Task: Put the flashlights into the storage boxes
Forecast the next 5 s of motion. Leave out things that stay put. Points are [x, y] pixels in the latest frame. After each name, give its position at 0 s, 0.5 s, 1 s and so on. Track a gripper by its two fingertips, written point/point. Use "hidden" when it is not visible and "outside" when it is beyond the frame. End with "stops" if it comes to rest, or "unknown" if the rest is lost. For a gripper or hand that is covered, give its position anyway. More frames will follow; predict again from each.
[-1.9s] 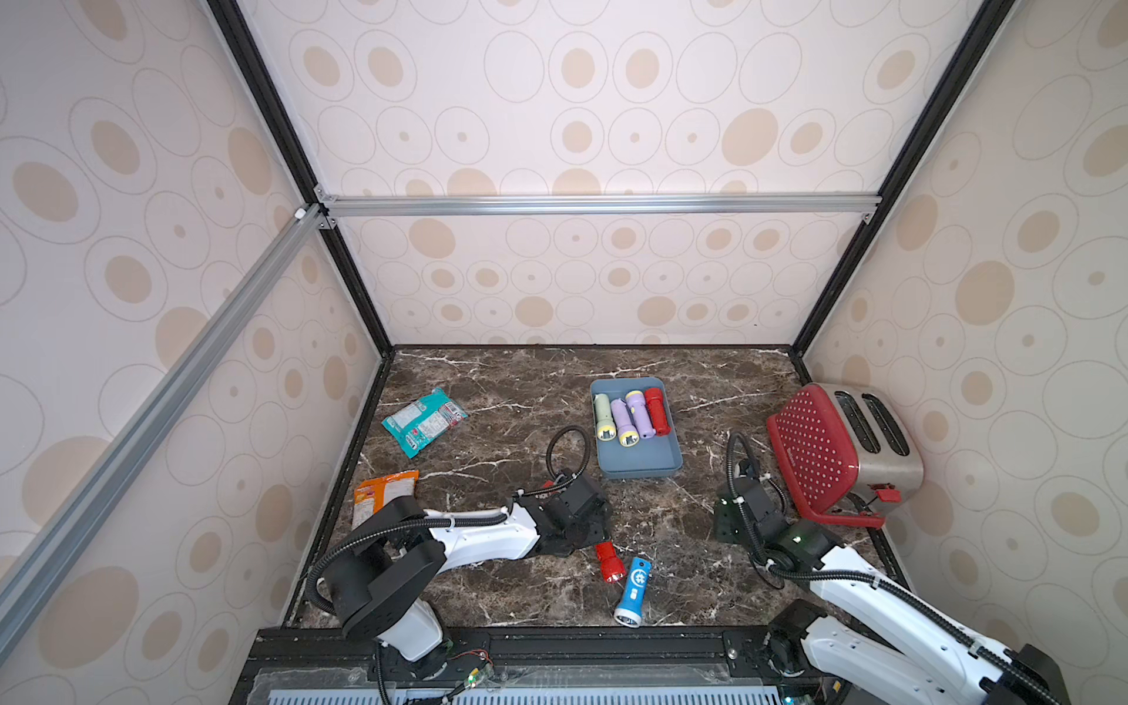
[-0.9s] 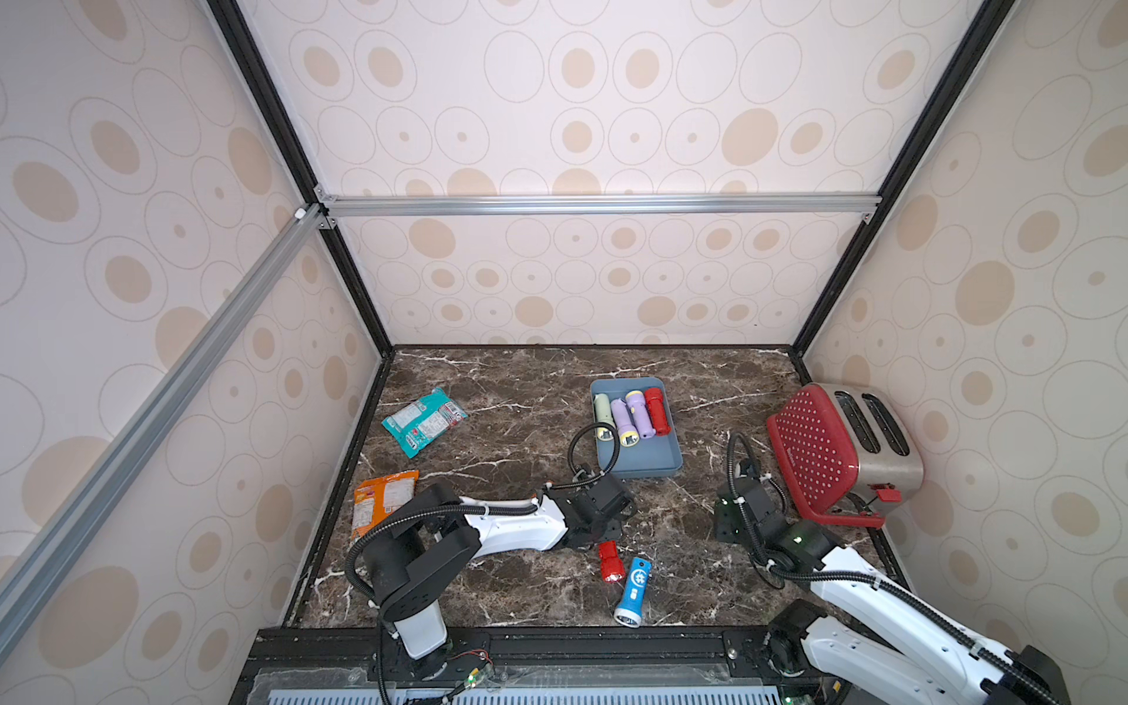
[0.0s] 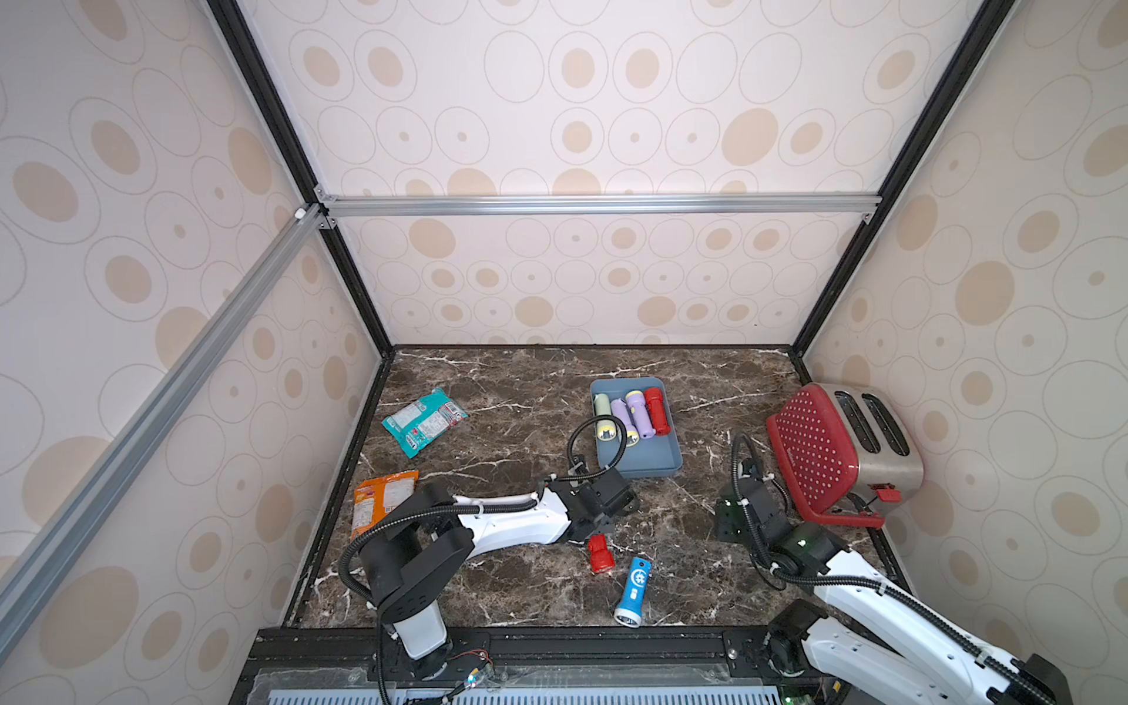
red flashlight: [598, 546] [612, 469] [612, 453] stops
robot's left gripper: [585, 519]/[602, 515] [602, 443]/[618, 440] [599, 414]/[614, 412] [605, 422]/[620, 421] [606, 428]/[620, 427] [605, 429]/[625, 428] [586, 417]/[612, 415] [526, 454]/[551, 448] stops
robot's right gripper: [720, 507]/[747, 510] [720, 507]/[748, 510] [720, 506]/[748, 509] [721, 507]/[748, 510] [721, 507]/[748, 510] [721, 507]/[748, 510] [718, 508]/[745, 510] [678, 498]/[704, 498] [665, 556]/[691, 561] [638, 569]/[664, 574] [621, 577]/[649, 578]

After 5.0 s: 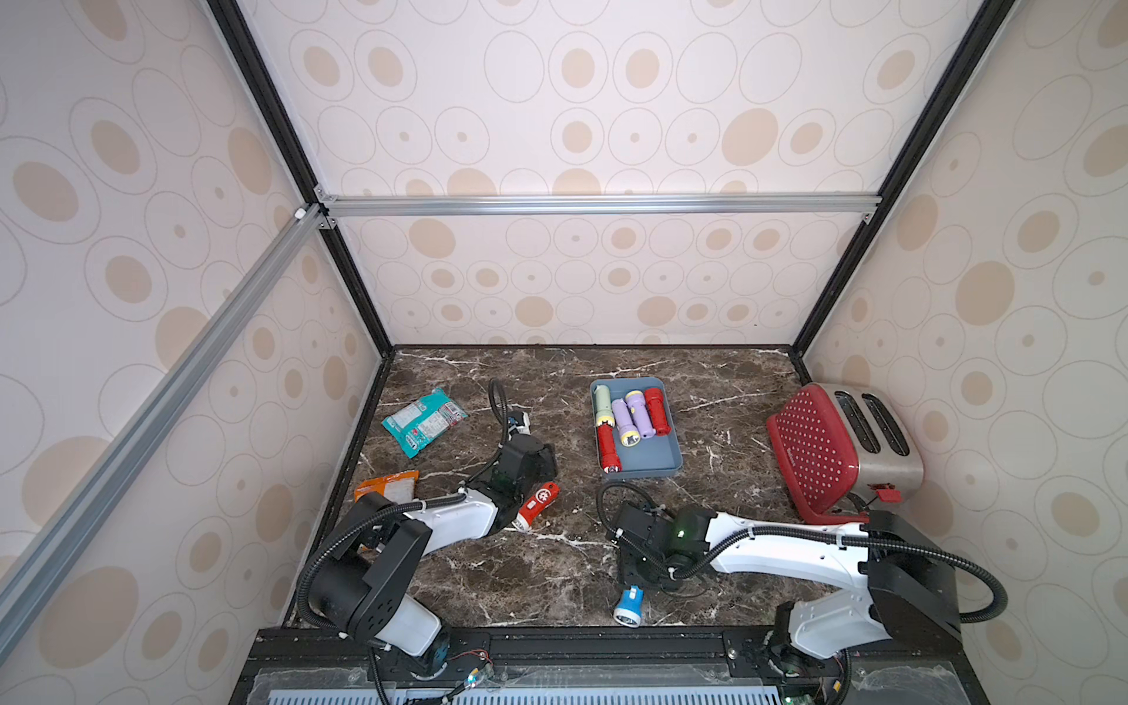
blue flashlight with white head: [633, 590] [636, 594] [645, 587] [649, 536] [650, 460] [642, 462] [644, 462] [640, 456] [634, 451] stops
robot's right gripper: [621, 577]/[649, 578] [628, 582]/[649, 583] [636, 572]/[652, 572] [639, 519]/[656, 517] [638, 448]/[654, 445] [631, 452]/[644, 449] [634, 458]/[647, 456] [629, 447]/[642, 446] [623, 445]/[636, 444] [614, 442]/[633, 442] [633, 452]/[655, 452]

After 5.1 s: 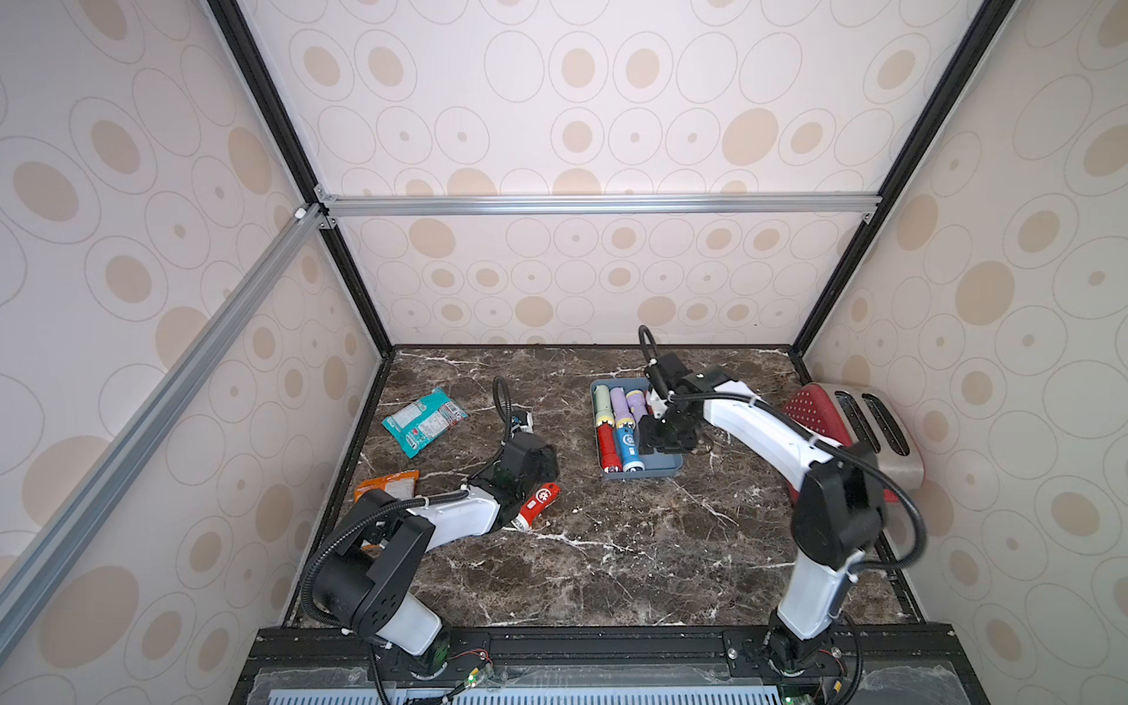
red flashlight with white head: [534, 506] [534, 506] [534, 506] [534, 506] [541, 511] [554, 511] [614, 480] [655, 463] [662, 462] [660, 456] [656, 448]
robot's left gripper: [531, 453]/[554, 448] [532, 476]/[557, 473] [524, 495]/[553, 492] [524, 505]/[563, 500] [540, 507]/[561, 505] [554, 504]/[568, 503] [601, 471]/[614, 467] [667, 455]/[677, 449] [662, 450]/[671, 441] [658, 453]/[666, 443] [651, 440]/[660, 430]
robot's right gripper: [642, 452]/[664, 452] [697, 519]/[721, 518] [700, 526]/[728, 525] [699, 526]/[726, 525] [702, 522]/[725, 521] [703, 522]/[727, 522] [708, 519]/[731, 519] stops

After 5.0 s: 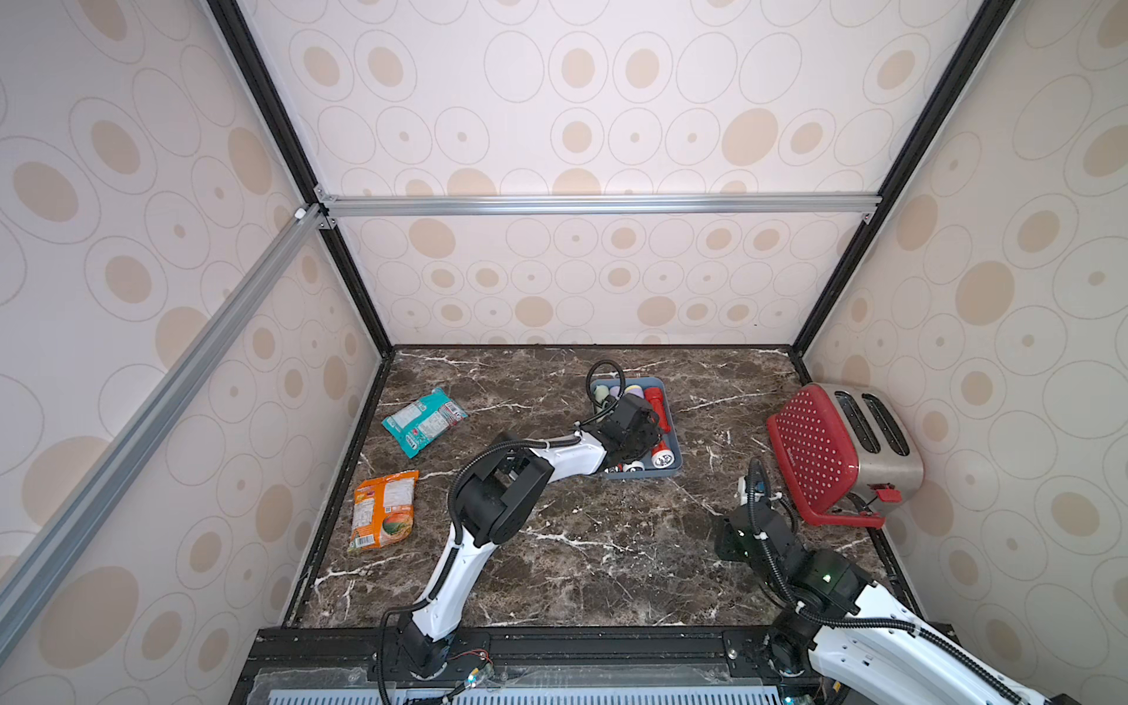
robot's left gripper: [651, 440]/[659, 430] [641, 437]/[652, 426] [637, 435]/[663, 410] [604, 409]/[641, 392] [525, 451]/[567, 448] [520, 449]/[560, 443] [522, 452]/[561, 445] [522, 453]/[561, 446] [522, 452]/[561, 446] [511, 442]/[553, 440] [456, 453]/[502, 455]
robot's right gripper: [715, 519]/[739, 521] [715, 519]/[738, 521] [715, 519]/[738, 521] [714, 519]/[741, 521] [710, 524]/[737, 527] [684, 473]/[732, 471] [730, 432]/[773, 430] [716, 443]/[756, 439] [731, 436]/[771, 439] [723, 442]/[766, 445] [723, 442]/[765, 444]

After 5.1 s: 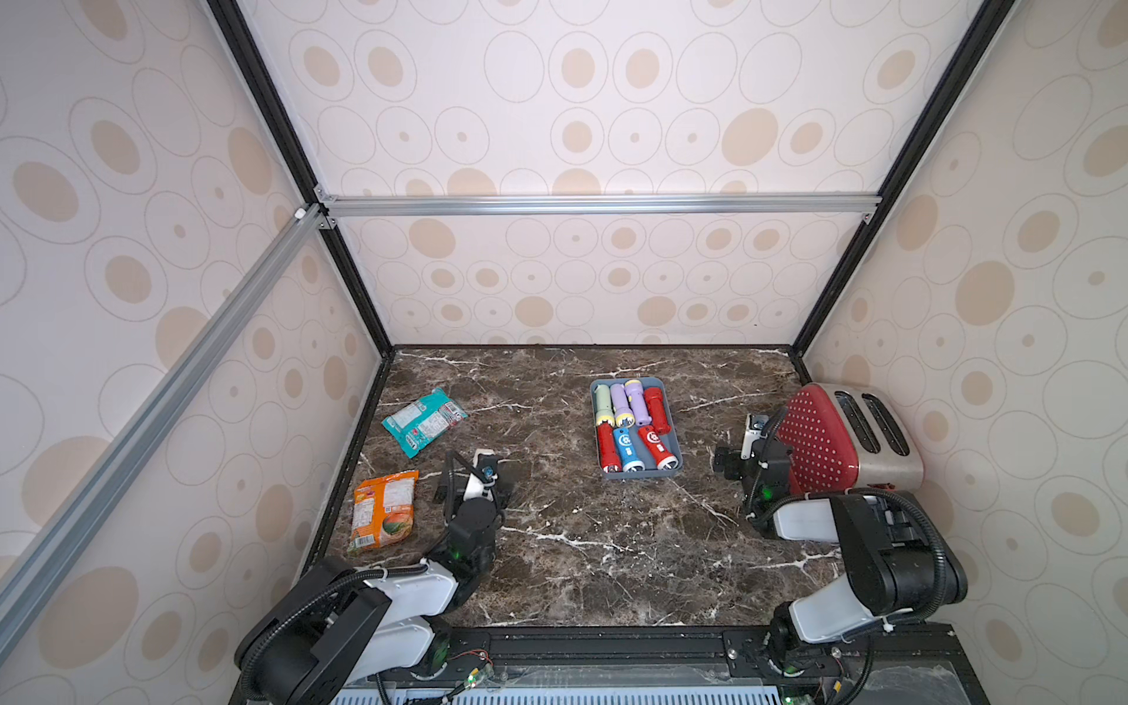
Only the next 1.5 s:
robot's left gripper: [450, 464]/[496, 465] [436, 465]/[481, 466] [413, 432]/[460, 427] [418, 452]/[462, 446]

